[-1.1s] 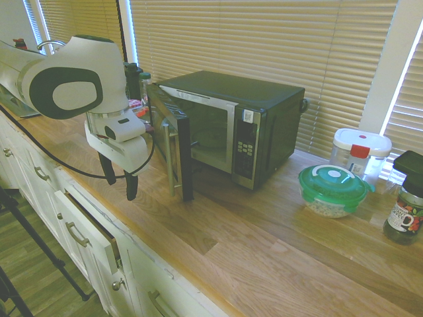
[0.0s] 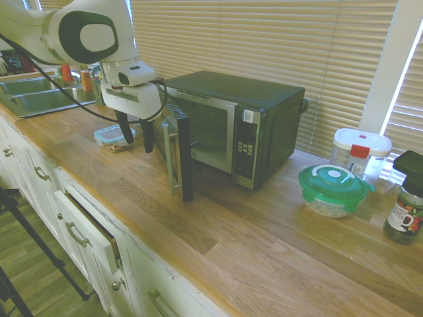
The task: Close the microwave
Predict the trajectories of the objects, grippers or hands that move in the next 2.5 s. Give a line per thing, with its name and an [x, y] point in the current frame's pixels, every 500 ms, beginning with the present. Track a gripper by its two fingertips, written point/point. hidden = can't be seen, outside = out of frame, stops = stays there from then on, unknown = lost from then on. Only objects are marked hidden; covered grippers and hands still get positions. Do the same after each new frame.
microwave door: [169, 139] [173, 138] [183, 134] [189, 131] stops
robot gripper: [130, 143]/[149, 153] [151, 131]/[170, 138] [178, 127]/[199, 135] [186, 124]/[208, 132] [185, 120]/[208, 128] [182, 118]/[205, 125]

